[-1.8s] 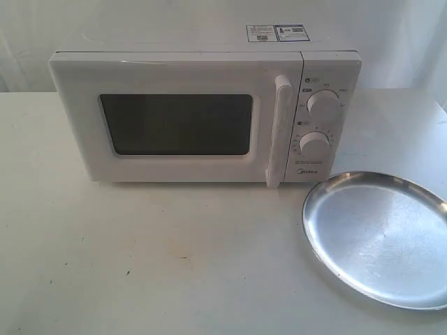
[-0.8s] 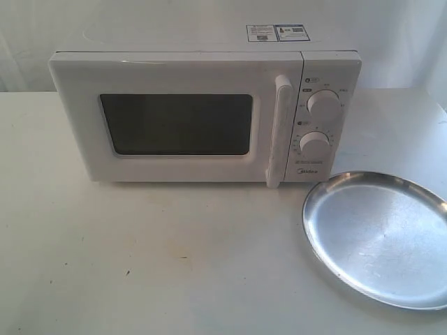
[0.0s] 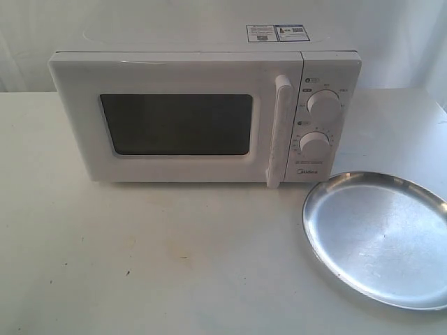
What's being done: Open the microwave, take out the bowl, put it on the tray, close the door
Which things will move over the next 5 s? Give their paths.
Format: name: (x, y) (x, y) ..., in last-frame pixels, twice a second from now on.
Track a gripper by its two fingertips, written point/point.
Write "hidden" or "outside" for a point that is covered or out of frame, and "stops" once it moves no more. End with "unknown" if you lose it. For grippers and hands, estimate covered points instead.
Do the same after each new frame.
white microwave door: (176, 117) (176, 117) (176, 117) (176, 117) (176, 117) (176, 117) (176, 117) (176, 117) (176, 117) (176, 117) (174, 142)
robot's right gripper: outside (396, 30)/(396, 30) (300, 134)/(300, 133) (297, 154)/(297, 154) (278, 148)/(297, 127) (257, 151)/(271, 139) (259, 147)/(268, 139) (257, 149)/(265, 141) (258, 150)/(265, 142) (260, 152)/(267, 144) (236, 188)/(238, 181)

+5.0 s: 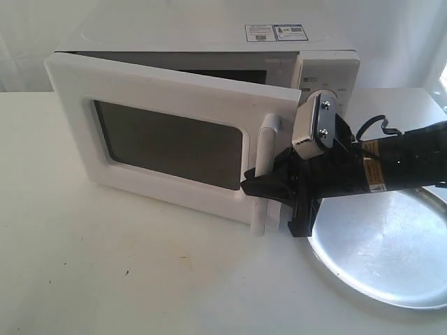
white microwave door: (174, 142) (175, 142) (175, 142) (171, 153) (85, 194) (47, 199) (43, 198) stops
cream bowl: hidden hidden hidden hidden (184, 120) (184, 120) (188, 110) (208, 110) hidden hidden (365, 207)
robot's right gripper: (236, 188)/(238, 181) (256, 196)/(263, 185) (290, 183)/(293, 179) (285, 128)/(286, 128) (248, 149)/(249, 148) (178, 140)/(180, 136) (162, 153)/(176, 128) (154, 117)/(155, 115) (287, 235)/(289, 232) (336, 226)/(338, 223) (344, 234)/(350, 226)

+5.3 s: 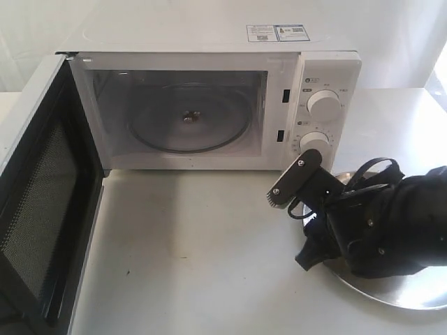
white microwave door: (43, 198) (43, 198) (43, 198) (132, 152) (176, 117) stops
robot's right gripper: (323, 228)/(352, 199) (130, 111)/(130, 110) outside (191, 3)/(191, 2) outside (330, 107)/(330, 107) (312, 120)/(312, 120) outside outside outside outside

